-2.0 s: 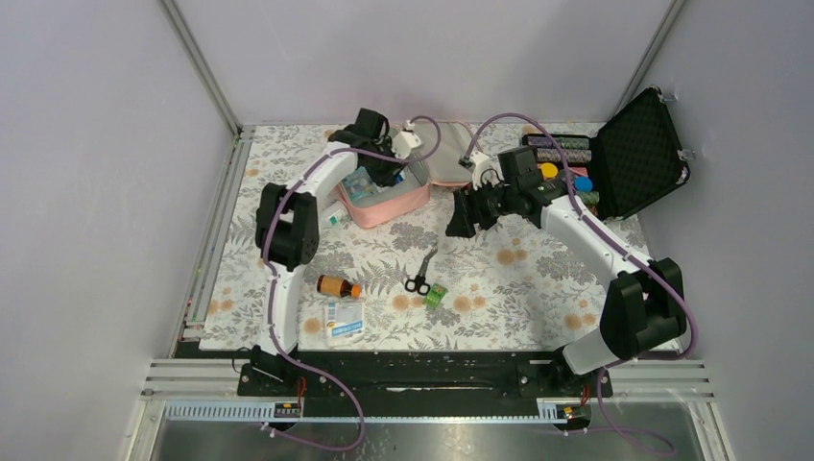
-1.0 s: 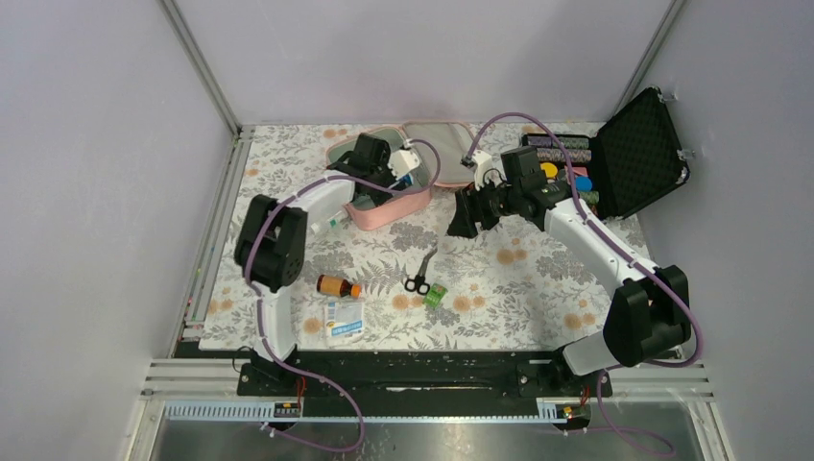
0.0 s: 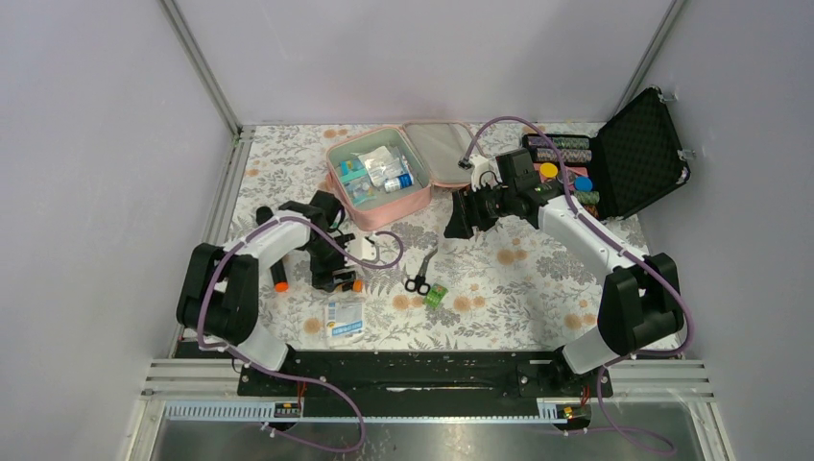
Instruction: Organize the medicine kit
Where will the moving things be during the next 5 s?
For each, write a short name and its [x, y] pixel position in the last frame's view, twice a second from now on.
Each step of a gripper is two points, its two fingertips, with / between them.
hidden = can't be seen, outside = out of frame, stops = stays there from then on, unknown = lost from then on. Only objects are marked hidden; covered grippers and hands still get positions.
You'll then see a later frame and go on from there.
amber bottle with orange cap: [341, 284] [363, 228] [386, 172] [395, 168] [400, 180] [405, 192] stops
white bottle with green label: hidden hidden [331, 222] [331, 222] [331, 222] [331, 222] [333, 221] [335, 221] [353, 212] [364, 207] [375, 201]
robot's left gripper: [332, 268]/[332, 291] [343, 259]/[343, 271] [373, 165]/[380, 175] [393, 186]/[399, 196] [387, 176]/[399, 194] [325, 177]/[349, 198] [315, 215]/[335, 224] [322, 226]/[335, 232] [357, 186]/[367, 192] [369, 199]/[379, 206] [364, 202]/[375, 210]

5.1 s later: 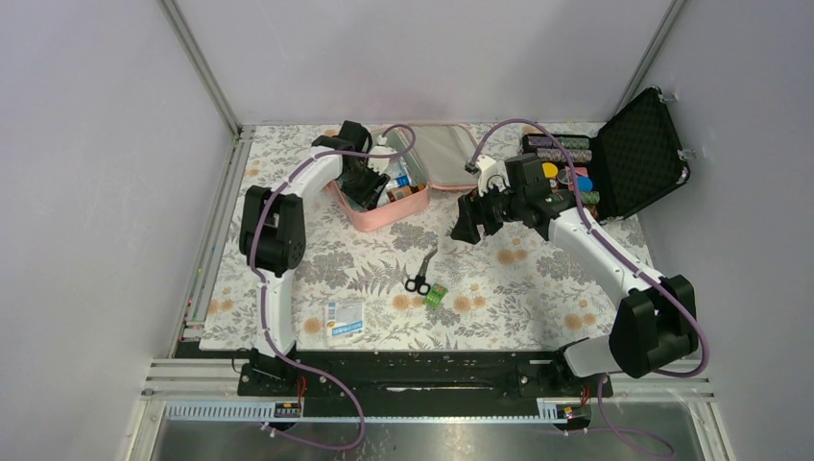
pink medicine case with hinged lid: [401, 174] [401, 175] [401, 176] [403, 178] [407, 182] [413, 187] [419, 192] stops
amber bottle with orange cap: [404, 192] [404, 193] [404, 194] [410, 194] [421, 194] [432, 204] [443, 215] stops
white bottle with green label: [378, 200] [378, 201] hidden hidden hidden hidden [430, 234] stops
white roll with blue label: [398, 182] [398, 183] [398, 183] [402, 185] [409, 188] [417, 196] [426, 203] stops
clear bag of white gauze: [385, 166] [385, 166] [385, 166] hidden hidden hidden [398, 196] stops
flat white and blue packet: [345, 320] [345, 320] [345, 320] [345, 320] [345, 320] [345, 320] [345, 320] [345, 320] [345, 320] hidden [379, 255]
robot's left gripper: [362, 203]/[373, 211] [359, 202]/[374, 214] [359, 174]/[376, 193] [380, 217]/[383, 221] [406, 228]/[409, 229] [442, 243]/[452, 243] [404, 224]/[419, 234] [336, 297]/[341, 320] [347, 310]/[351, 336] [354, 317]/[355, 328] [380, 233]/[384, 242]

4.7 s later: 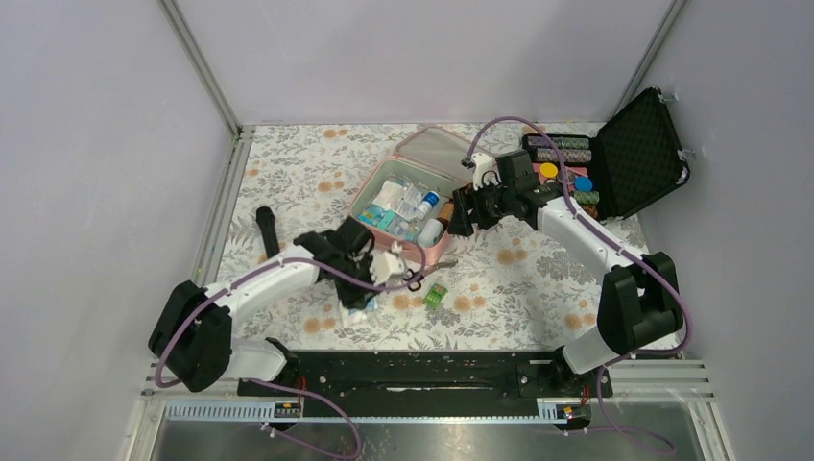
white bottle with green label: [430, 234] [430, 234] [430, 234] [430, 234] [430, 234] [410, 229] stops
flat white and blue packet: [359, 304] [398, 210] [392, 210] [389, 208] [390, 206] [390, 193] stops
robot's left gripper: [361, 298]/[364, 307] [395, 202]/[402, 208] [378, 196]/[395, 204] [346, 197]/[371, 203] [355, 227]/[371, 222] [346, 194]/[363, 190] [282, 171]/[316, 168] [351, 187]/[372, 198] [343, 215]/[363, 220] [322, 210]/[348, 210] [320, 202]/[346, 203]
robot's right gripper: [448, 230]/[467, 220] [449, 231]/[468, 221] [452, 229]/[476, 217] [442, 210]/[465, 205] [443, 222]/[461, 222] [408, 247]/[427, 245] [438, 266]/[446, 244] [469, 270]/[466, 252] [456, 263]/[453, 251] [455, 267]/[452, 258] [454, 266]/[454, 265]

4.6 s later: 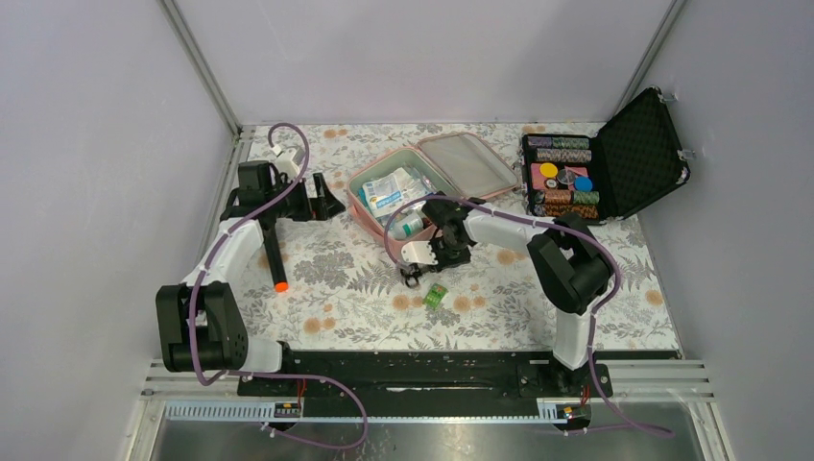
robot's left gripper: [318, 207]/[344, 207] [327, 205]/[350, 208] [358, 246]/[373, 244] [384, 271]/[393, 262] [397, 271]/[405, 263] [380, 273]/[389, 265] [400, 278]/[404, 272] [408, 270]/[410, 267] [408, 268]/[408, 267] [398, 261]/[398, 261] [394, 252]/[394, 252]
robot's right gripper: [454, 266]/[453, 262] [455, 271]/[455, 271] [457, 277]/[457, 273] [457, 275]/[457, 273] [457, 275]/[457, 273] [457, 275]/[457, 273] [458, 274]/[458, 272] [457, 271]/[457, 269] [457, 271]/[457, 268] [436, 251]/[444, 231] [426, 266]/[428, 253]

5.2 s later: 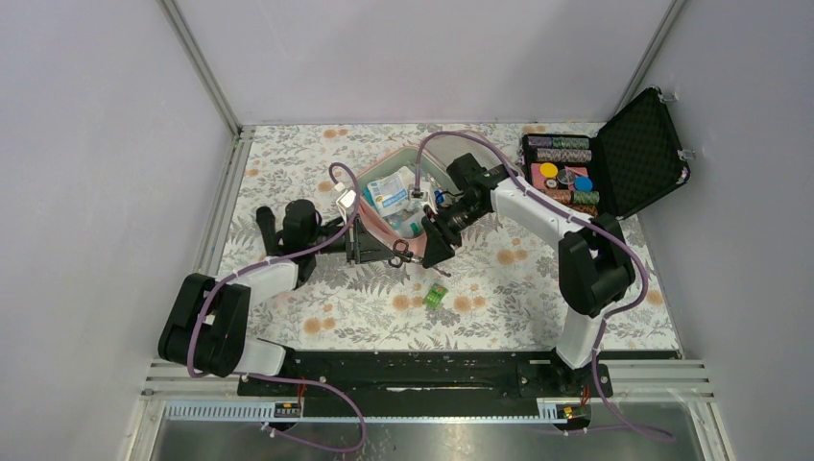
pink medicine case with hinged lid: [434, 188] [434, 188] [434, 188] [433, 188] [432, 188] [429, 186] [428, 177] [424, 171] [415, 173] [412, 174] [409, 175]
black-handled scissors: [416, 259] [415, 260] [415, 258] [399, 217] [376, 173] [365, 172] [381, 144] [404, 114] [422, 103] [416, 112] [417, 123]
robot's left gripper: [394, 253]/[394, 253] [395, 250]/[395, 250] [405, 263]/[405, 263] [391, 228]/[391, 228] [372, 157]/[373, 157] [355, 181]/[357, 182] [376, 140]/[377, 140] [393, 126]/[394, 126] [413, 111]/[414, 111] [409, 118]/[410, 118] [414, 129]/[415, 128]
robot's right gripper: [423, 266]/[424, 258] [421, 264]/[421, 264] [419, 263]/[419, 263] [447, 223]/[461, 220] [485, 194]/[503, 209] [480, 167]/[484, 180] [483, 152]/[489, 157] [489, 156]/[489, 156] [473, 176]/[473, 176] [465, 179]/[465, 179] [457, 182]/[457, 182]

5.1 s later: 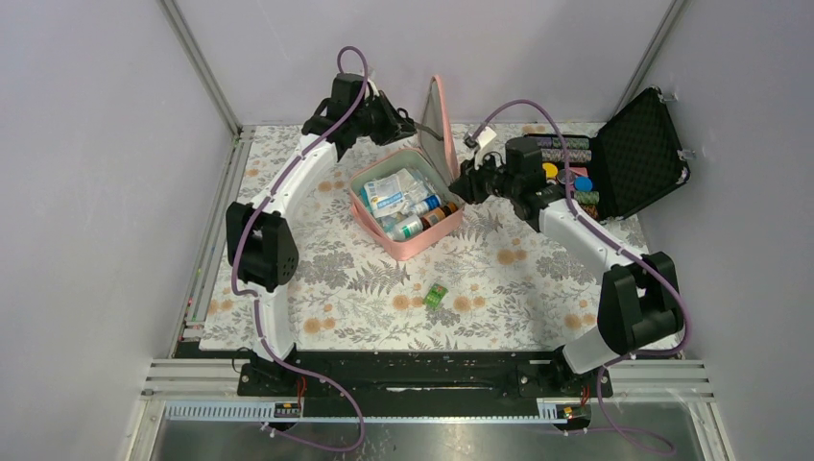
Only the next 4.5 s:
robot's left gripper: [414, 131]/[415, 130] [414, 135]/[416, 134] [429, 127]/[450, 115] [419, 132]/[441, 132] [401, 229]/[420, 243] [421, 272]/[441, 288] [429, 275]/[446, 289] [429, 277]/[447, 294] [442, 289]/[449, 312] [447, 290]/[449, 311]
robot's right gripper: [449, 187]/[455, 182] [444, 160]/[452, 155] [443, 157]/[444, 156] stops

